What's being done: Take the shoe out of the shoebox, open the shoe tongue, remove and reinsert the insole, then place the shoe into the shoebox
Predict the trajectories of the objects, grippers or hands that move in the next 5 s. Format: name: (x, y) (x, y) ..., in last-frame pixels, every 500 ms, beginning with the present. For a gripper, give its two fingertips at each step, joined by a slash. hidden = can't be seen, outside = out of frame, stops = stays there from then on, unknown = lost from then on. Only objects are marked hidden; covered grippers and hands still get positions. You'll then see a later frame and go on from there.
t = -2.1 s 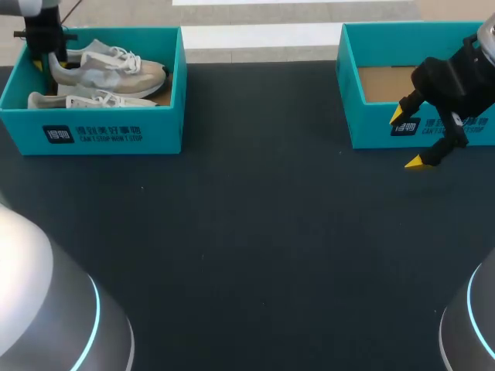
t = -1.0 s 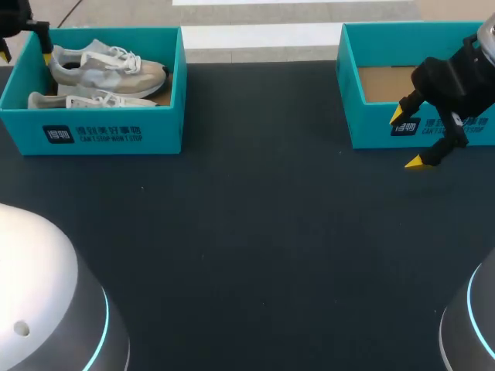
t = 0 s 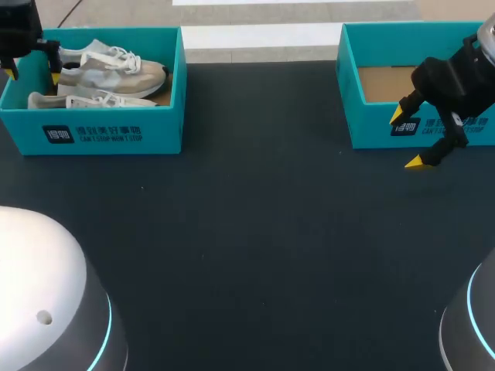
white sneaker with black logo: (91, 111) (91, 111) (91, 111) (92, 110) (95, 109) (88, 95) (77, 65) (71, 48) (70, 47) (81, 56) (83, 60)
robot's left gripper: (54, 84)/(18, 81) (47, 96)/(24, 95) (48, 107)/(23, 106) (53, 119)/(26, 118) (38, 123)/(31, 122) (29, 103)/(22, 101) (12, 69)/(5, 67) (3, 49)/outside (3, 50)/outside (14, 62)/(6, 61) (11, 69)/(2, 67)

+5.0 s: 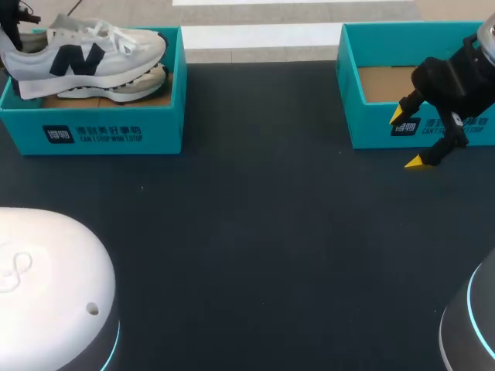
white sneaker with black logo: (83, 60) (84, 66) (112, 89) (143, 110) (177, 139) (203, 163) (214, 183) (229, 211) (237, 230) (237, 239) (237, 247)
robot's left gripper: (11, 69)/(2, 67) (13, 77)/(4, 76) (44, 104)/(35, 103) (80, 132)/(72, 131) (126, 172)/(118, 170) (126, 173)/(118, 171) (132, 180)/(124, 178) (157, 216)/(149, 215) (163, 242)/(155, 241) (166, 251)/(159, 250) (177, 251)/(157, 247)

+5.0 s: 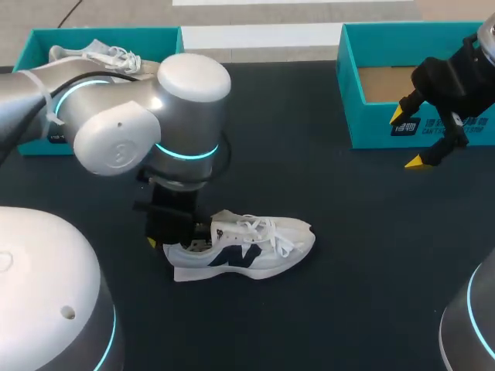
robot's left gripper: (177, 251)/(157, 247) (194, 241)/(151, 236) (178, 221)/(134, 227) (165, 215)/(123, 230) (137, 209)/(97, 238) (121, 208)/(91, 247) (119, 209)/(91, 249) (119, 209)/(91, 249) (119, 205)/(92, 246) (104, 199)/(90, 240) (103, 228)/(97, 267)

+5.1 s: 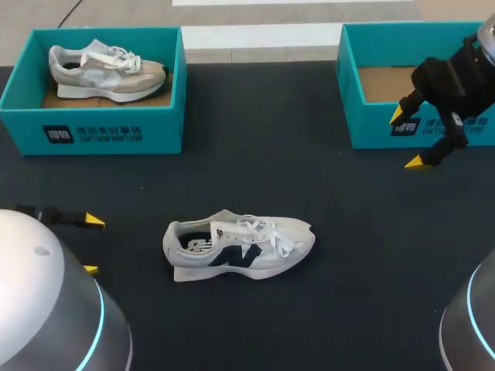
robot's left gripper: (104, 230)/(98, 269) (105, 232)/(100, 270) (105, 232)/(100, 271) (116, 233)/(113, 273) (145, 234)/(145, 272) (165, 233)/(167, 271) (183, 234)/(185, 271) (196, 236)/(197, 273) (197, 239)/(199, 272) stops
robot's right gripper: (408, 169)/(394, 131) (408, 169)/(394, 131) (408, 169)/(394, 131) (408, 169)/(394, 131) (408, 169)/(394, 131) (408, 169)/(394, 131) (408, 169)/(394, 131) (408, 169)/(394, 131) (408, 169)/(394, 131) (408, 169)/(394, 131) (383, 162)/(380, 126)

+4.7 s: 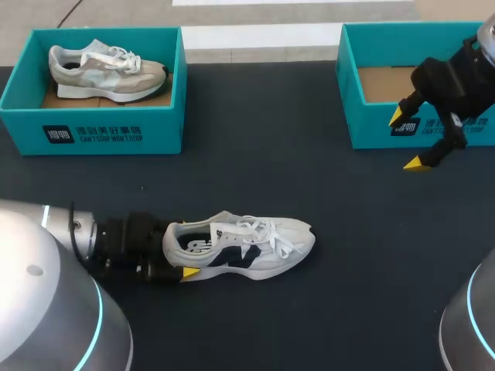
robot's right gripper: (407, 171)/(393, 133) (364, 164)/(370, 129) (349, 166)/(375, 135) (315, 172)/(353, 150) (259, 184)/(302, 172) (215, 214)/(260, 205) (208, 217)/(253, 206) (204, 221)/(248, 209) (198, 242)/(240, 226) stops

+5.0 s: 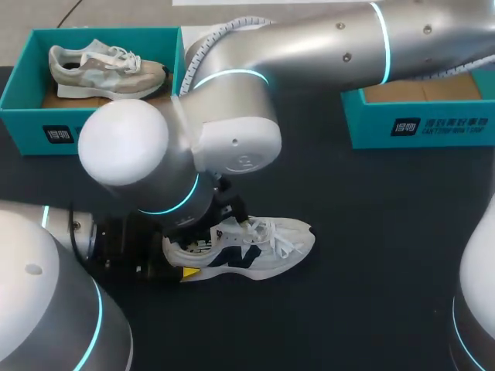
robot's right gripper: (198, 244)/(238, 226) (203, 248)/(243, 232) (226, 241)/(251, 231) (241, 233)/(254, 227) (265, 221)/(266, 220) (294, 218)/(295, 218) (310, 224)/(311, 223) (308, 232)/(317, 230) (306, 219)/(323, 216) (286, 207)/(310, 202) (267, 201)/(301, 176)

